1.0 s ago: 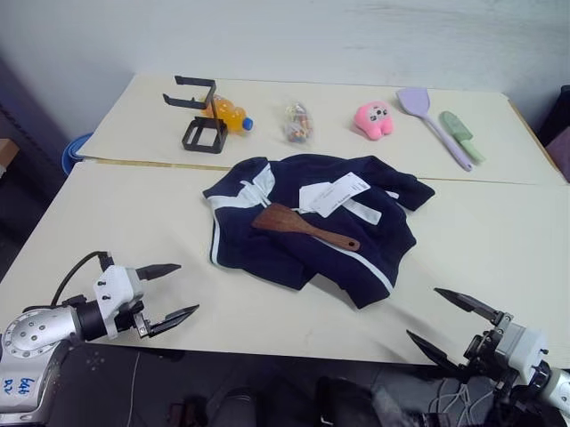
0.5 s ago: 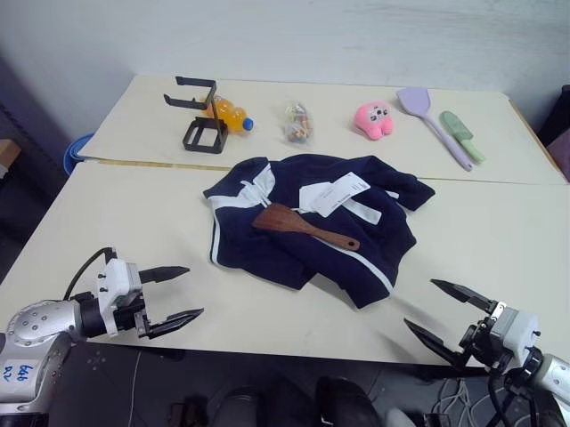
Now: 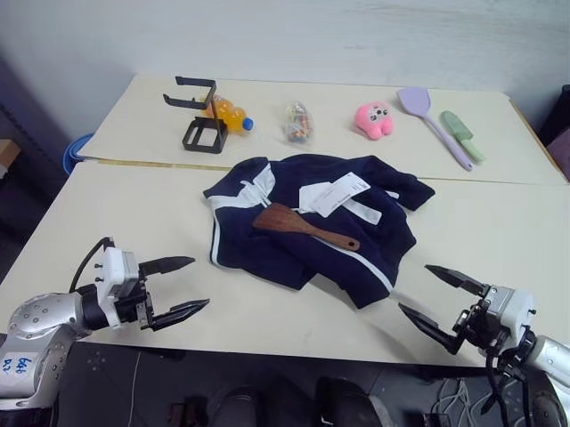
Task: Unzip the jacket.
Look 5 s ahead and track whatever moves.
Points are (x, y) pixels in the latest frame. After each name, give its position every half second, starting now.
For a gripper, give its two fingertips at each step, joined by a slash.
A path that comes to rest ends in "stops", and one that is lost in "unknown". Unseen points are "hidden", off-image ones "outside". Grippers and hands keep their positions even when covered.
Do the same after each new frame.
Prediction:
wooden spatula: (301, 226) (300, 227) (300, 227) (296, 226) (389, 203) (554, 247) (558, 265) (565, 269) (558, 264) (563, 270) (564, 266)
navy zip jacket: (315, 224) (316, 224) (317, 224) (319, 224) (317, 224) (310, 224) (315, 224) (325, 225) (324, 246) (332, 273) (332, 283)
white paper zipper tags: (334, 195) (335, 195) (336, 196) (338, 197) (335, 196) (327, 196) (332, 196) (343, 197) (341, 222) (347, 247) (344, 250)
left gripper: (195, 259)/(210, 300) (206, 254)/(221, 294) (217, 249)/(232, 288) (226, 246)/(241, 283) (242, 242)/(255, 281) (258, 234)/(269, 275) (213, 223)/(224, 262) (240, 213)/(238, 247) (231, 284)/(230, 290) (255, 332)/(254, 345) (243, 292)/(242, 325)
right gripper: (425, 265)/(398, 303) (390, 259)/(372, 286) (354, 253)/(345, 268) (325, 246)/(326, 251) (416, 236)/(417, 243) (562, 271)/(564, 278) (455, 242)/(434, 283) (362, 278)/(349, 293) (397, 292)/(392, 302) (418, 305)/(413, 326) (408, 292)/(402, 326)

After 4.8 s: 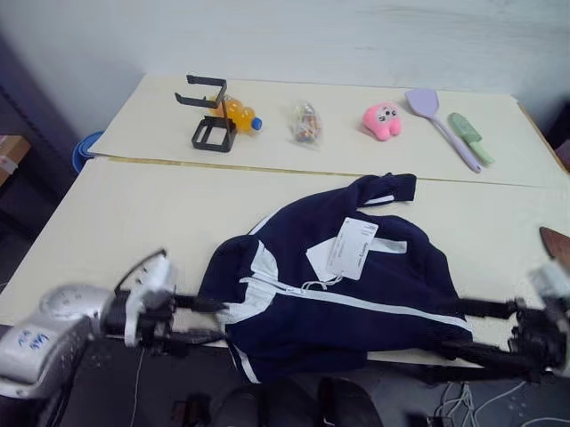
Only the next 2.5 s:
white paper zipper tags: (344, 250) (345, 251) (335, 254) (345, 232) (443, 231) (535, 247)
left gripper: (228, 306)/(227, 336) (266, 270)/(264, 308) (285, 257)/(284, 296) (290, 257)/(290, 294) (290, 258)/(294, 295) (288, 264)/(290, 303)
right gripper: (440, 303)/(427, 344) (360, 275)/(364, 299) (322, 269)/(328, 278) (343, 247)/(345, 252) (453, 237)/(455, 243) outside

